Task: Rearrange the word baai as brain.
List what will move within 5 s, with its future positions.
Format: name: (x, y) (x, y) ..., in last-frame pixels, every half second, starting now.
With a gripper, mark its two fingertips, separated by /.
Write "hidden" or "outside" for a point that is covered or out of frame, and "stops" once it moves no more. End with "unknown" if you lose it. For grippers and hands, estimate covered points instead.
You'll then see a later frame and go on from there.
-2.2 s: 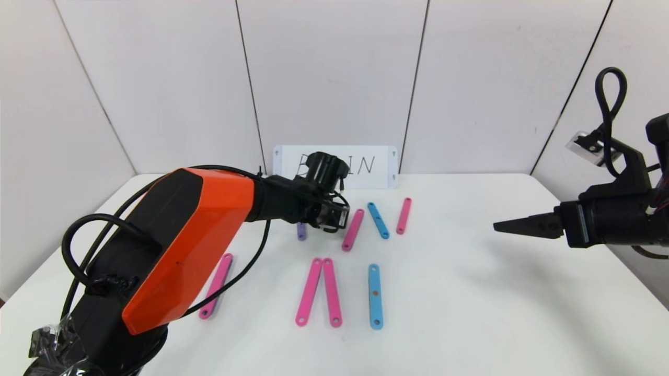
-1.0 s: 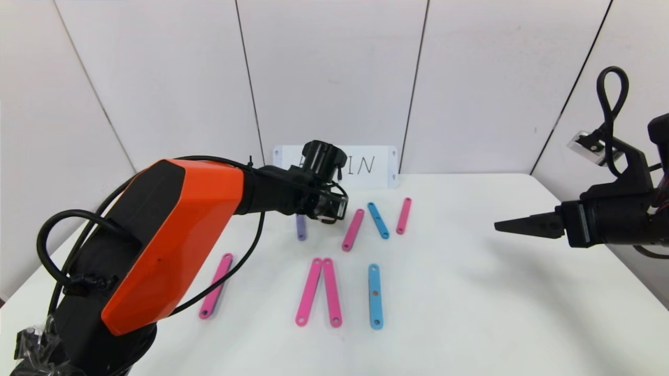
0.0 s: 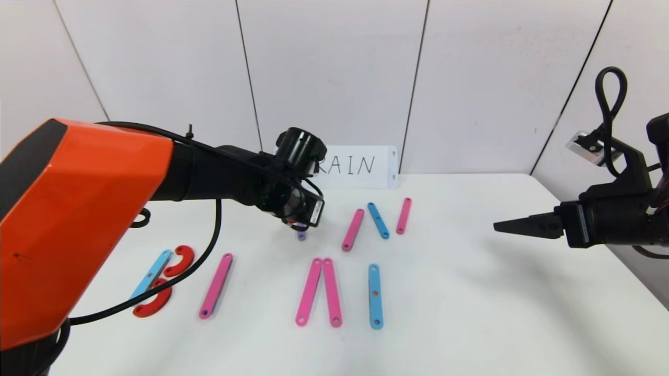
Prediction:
red curved piece: (296, 214) (260, 232) (246, 246) (248, 253) (248, 257) stops
robot's left gripper: (299, 208)/(305, 210) (263, 228)/(269, 231) (249, 243)/(255, 245) (251, 250)/(257, 252) (250, 253)/(257, 255) (249, 256)/(259, 258) (238, 247)/(276, 256) (250, 224)/(292, 231) (266, 215)/(306, 219) (272, 219)/(309, 222) (286, 222)/(298, 223)

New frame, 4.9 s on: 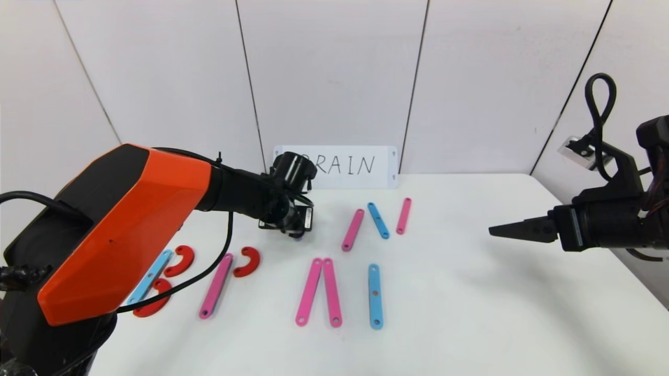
short purple strip: (296, 227) (290, 229) (279, 229) (260, 243) (243, 274) (237, 294) (237, 299) stops
robot's left gripper: (281, 221)/(301, 223) (290, 225)/(295, 225) (277, 224)/(283, 223) (255, 233)/(262, 231) (238, 263)/(245, 261) (231, 288)/(238, 286) (230, 294)/(238, 291) (229, 293)/(237, 290) (220, 295)/(250, 284) (213, 295)/(266, 277) (214, 282)/(269, 269)

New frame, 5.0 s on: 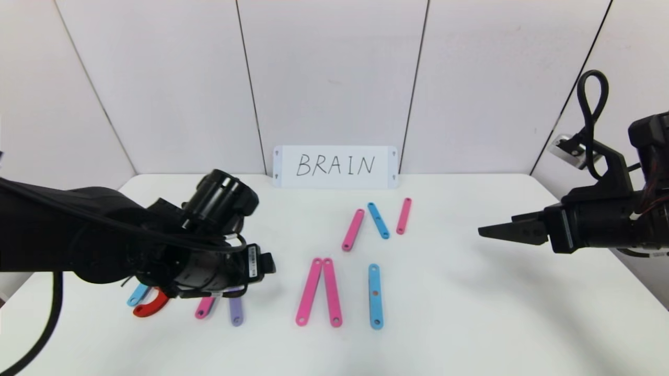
long pink strip: (353, 230) (353, 230) (353, 230) (353, 230) (353, 230) (351, 229) (352, 226) (366, 221) (407, 251) (416, 276) (416, 287)
robot's left gripper: (214, 282)/(269, 269) (199, 223)/(242, 220) (177, 183)/(216, 184) (175, 180)/(213, 182) (177, 182)/(214, 183) stops
robot's right gripper: (488, 229)/(520, 220) (450, 204)/(490, 194) (381, 191)/(425, 184) (342, 208)/(384, 203) (334, 228)/(374, 223) (339, 231)/(366, 227) (351, 229)/(356, 229) (362, 220)/(369, 219) (407, 250)/(415, 250) (417, 277)/(424, 277) (415, 283)/(425, 283)

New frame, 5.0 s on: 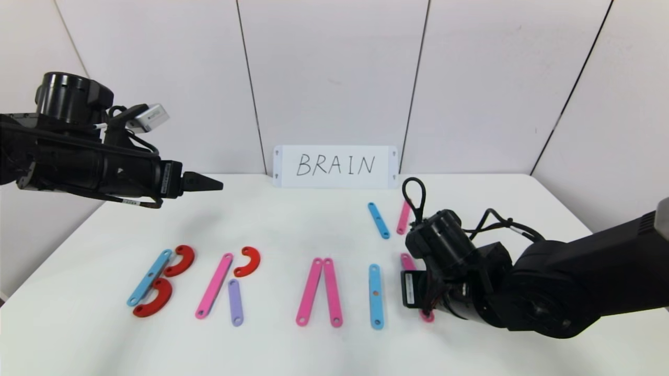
blue strip: (378, 220) (378, 220) (378, 220) (378, 220) (378, 220) (377, 221) (376, 222) (388, 220) (420, 245) (441, 271) (439, 276)
robot's left gripper: (179, 185)/(217, 186) (182, 187)/(219, 188) (182, 187)/(220, 188) (186, 189)/(223, 190) (187, 189)/(224, 191) (190, 191)/(226, 194) stops
robot's right gripper: (415, 283)/(425, 283) (401, 280)/(443, 281) (385, 237)/(432, 233) (369, 215)/(408, 207) (362, 222)/(398, 213) (367, 225)/(391, 218) (377, 223)/(381, 222) (386, 215)/(391, 214) (429, 250)/(434, 248) (445, 274)/(450, 271) (442, 277)/(448, 274)

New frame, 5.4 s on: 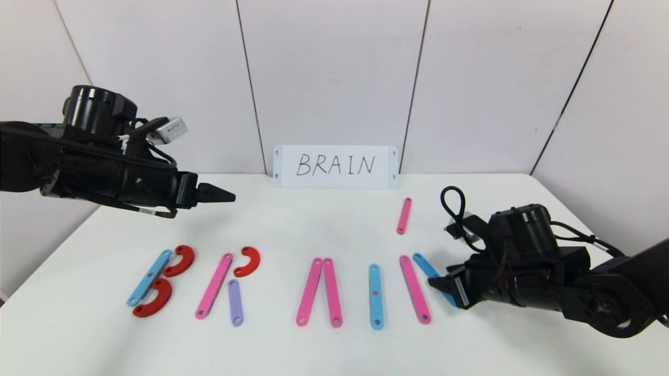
dark pink strip: (403, 216) (403, 216) (403, 216) (401, 215) (399, 214) (409, 218) (426, 226) (447, 251) (450, 260) (453, 268) (454, 271)
robot's right gripper: (434, 279)/(453, 269) (417, 248)/(455, 236) (393, 214)/(430, 207) (388, 217)/(422, 212) (398, 217)/(411, 215) (404, 216)/(409, 215) (430, 226)/(435, 226) (448, 252)/(454, 252) (452, 264)/(459, 264) (456, 267)/(462, 267) (449, 270)/(475, 272)

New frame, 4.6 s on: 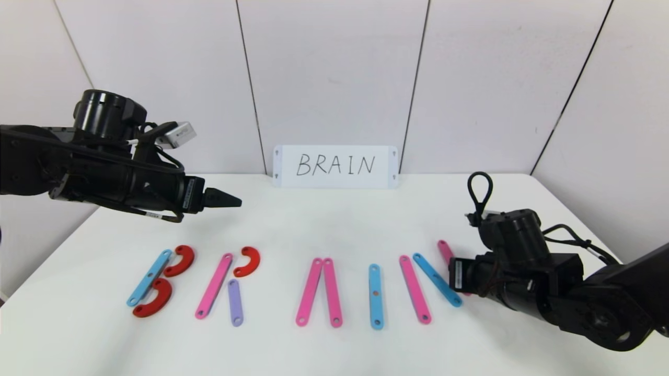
robot's left gripper: (200, 199)/(236, 202) (200, 199)/(236, 202) (199, 198)/(236, 202) (184, 199)/(223, 205) (122, 227)/(170, 241) (24, 286)/(82, 319) outside outside outside outside outside
robot's right gripper: (456, 268)/(463, 268) (446, 268)/(479, 272) (436, 252)/(483, 254) (451, 238)/(495, 233) (542, 246)/(593, 238) outside outside outside outside outside outside

